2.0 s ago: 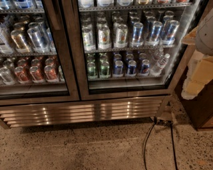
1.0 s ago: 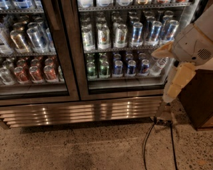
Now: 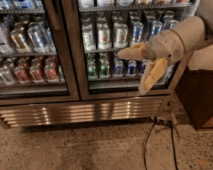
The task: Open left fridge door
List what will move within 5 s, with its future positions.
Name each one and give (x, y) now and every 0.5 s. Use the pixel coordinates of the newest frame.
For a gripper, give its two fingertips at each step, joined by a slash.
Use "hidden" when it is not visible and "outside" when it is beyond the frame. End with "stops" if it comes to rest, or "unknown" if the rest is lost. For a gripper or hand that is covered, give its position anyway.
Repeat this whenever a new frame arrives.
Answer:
robot gripper: (118, 54)/(142, 94) (116, 54)/(141, 93) (114, 52)/(140, 91) (113, 51)/(140, 91) (112, 51)/(139, 90) (107, 49)/(139, 91) (103, 46)/(133, 89) (104, 46)/(129, 88) (107, 47)/(123, 90) (107, 50)/(121, 93) (105, 53)/(118, 96)

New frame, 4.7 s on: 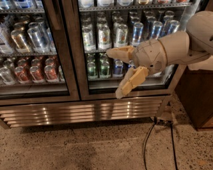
steel-framed glass fridge door: (36, 52) (36, 52) (36, 52) (36, 52) (36, 52) (36, 52) (44, 52) (52, 53) (52, 56) stops
robot gripper: (106, 52)/(118, 97) (105, 53)/(118, 95) (103, 50)/(120, 93) (102, 45)/(121, 90) (100, 40)/(118, 86) (98, 35)/(116, 83) (97, 34)/(115, 81) (97, 34)/(115, 81) (97, 34)/(115, 81) (97, 33)/(114, 80) (96, 30)/(107, 77)

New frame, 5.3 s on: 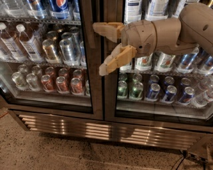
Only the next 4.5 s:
steel-framed glass fridge door: (52, 57) (52, 57) (52, 57) (58, 57) (64, 56) (63, 57) (63, 57) (62, 57) (61, 55) (57, 54)
robot gripper: (94, 27)/(101, 74) (94, 27)/(99, 75) (95, 27)/(96, 76) (99, 24)/(97, 71) (103, 21)/(98, 66) (99, 25)/(96, 56) (95, 29)/(95, 46) (93, 31)/(94, 40) (93, 30)/(94, 40) (91, 36)/(92, 41)

